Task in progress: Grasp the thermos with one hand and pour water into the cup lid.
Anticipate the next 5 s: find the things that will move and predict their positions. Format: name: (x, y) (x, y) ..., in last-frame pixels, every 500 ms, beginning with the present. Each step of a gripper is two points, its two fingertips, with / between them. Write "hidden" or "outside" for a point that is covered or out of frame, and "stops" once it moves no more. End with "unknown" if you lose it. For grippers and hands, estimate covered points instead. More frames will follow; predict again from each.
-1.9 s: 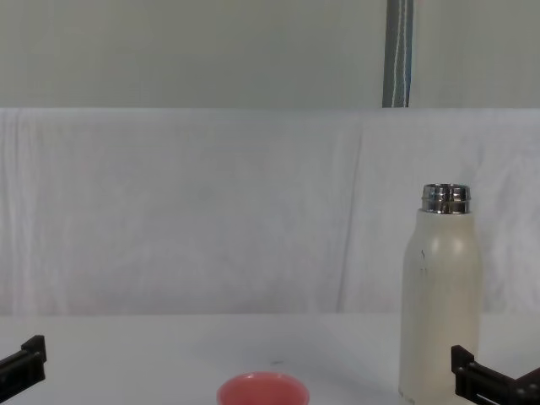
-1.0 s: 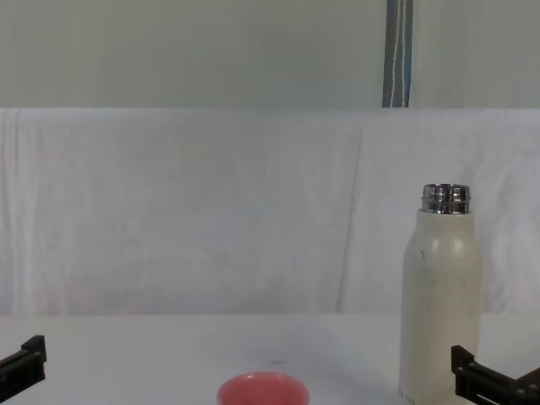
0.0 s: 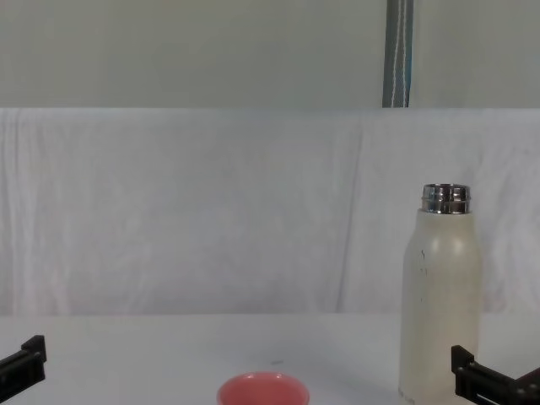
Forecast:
robot's right gripper: (453, 346)/outside (453, 346)/outside (451, 345)/(538, 334) (461, 338)/outside (474, 318)/outside (470, 304)/outside (446, 297)/(520, 289) (431, 293)/(501, 280) (430, 285)/(498, 272) (422, 291)/(487, 279) (414, 293)/(480, 282)

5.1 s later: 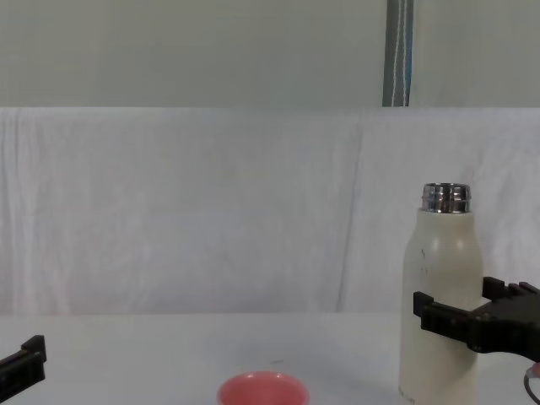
robot's right gripper: (414, 293)/(479, 282) (413, 296)/(478, 284) (408, 303)/(473, 291) (411, 308)/(475, 297) (406, 302)/(469, 292) (402, 303)/(465, 294) (400, 300)/(463, 293) (394, 295)/(457, 288) stops

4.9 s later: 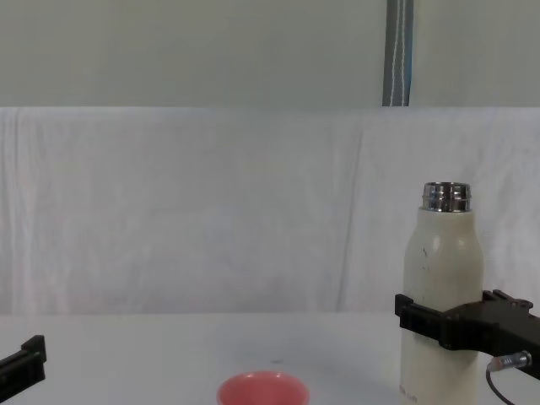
cream thermos: (442, 303) (442, 303) (442, 303) (442, 303) (444, 300) (462, 278) (475, 255) (460, 267) (446, 280) (434, 293) (419, 299)
robot's right gripper: (396, 295)/(456, 288) (396, 295)/(456, 288) (396, 295)/(456, 288) (396, 295)/(456, 288) (398, 293)/(458, 286) (415, 265)/(474, 251) (428, 257)/(482, 222) (419, 275)/(463, 218) (411, 297)/(446, 228) (397, 318)/(426, 243) (386, 329)/(409, 251)

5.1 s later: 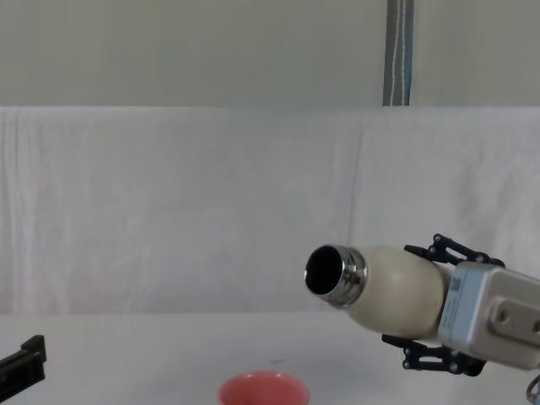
cream thermos: (415, 300) (398, 302) (385, 304) (371, 313) (371, 312) (375, 305) (375, 301) (376, 298) stops
robot's right gripper: (381, 330)/(404, 251) (366, 334)/(385, 255) (358, 336)/(375, 258) (346, 346)/(361, 268) (349, 344)/(362, 266) (353, 336)/(363, 259) (353, 331)/(361, 255) (354, 329)/(361, 253) (355, 328)/(362, 251) stops

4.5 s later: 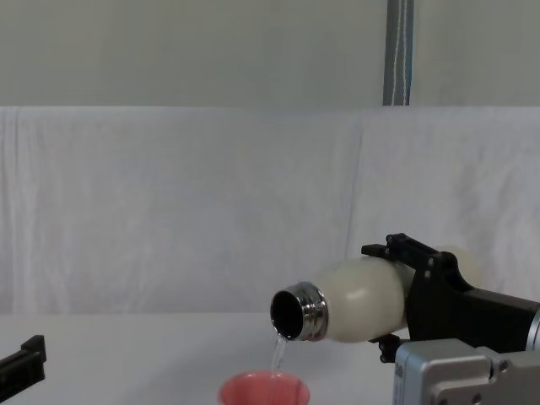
cream thermos: (378, 295) (379, 295) (379, 295) (380, 294) (381, 297) (383, 299) (388, 288) (408, 269) (437, 249) (461, 233) (469, 225)
robot's right gripper: (356, 326)/(362, 250) (357, 326)/(364, 249) (359, 326)/(365, 250) (358, 326)/(364, 250) (359, 327)/(364, 252) (360, 330)/(368, 253) (358, 329)/(370, 251) (368, 297)/(397, 220) (391, 269)/(436, 207) (409, 238)/(465, 199) (419, 217)/(479, 198)

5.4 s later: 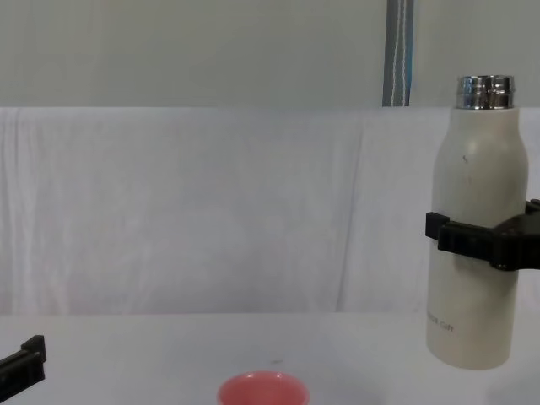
cream thermos: (477, 225) (476, 238) (474, 250) (468, 263) (461, 276) (455, 288) (449, 293) (444, 299) (441, 303) stops
robot's right gripper: (427, 214)/(487, 202) (428, 213)/(488, 203) (426, 231)/(486, 221) (424, 263)/(484, 253) (416, 272)/(476, 263) (405, 276)/(464, 269) (401, 285)/(459, 277) (396, 294)/(455, 287) (393, 298)/(452, 290) stops

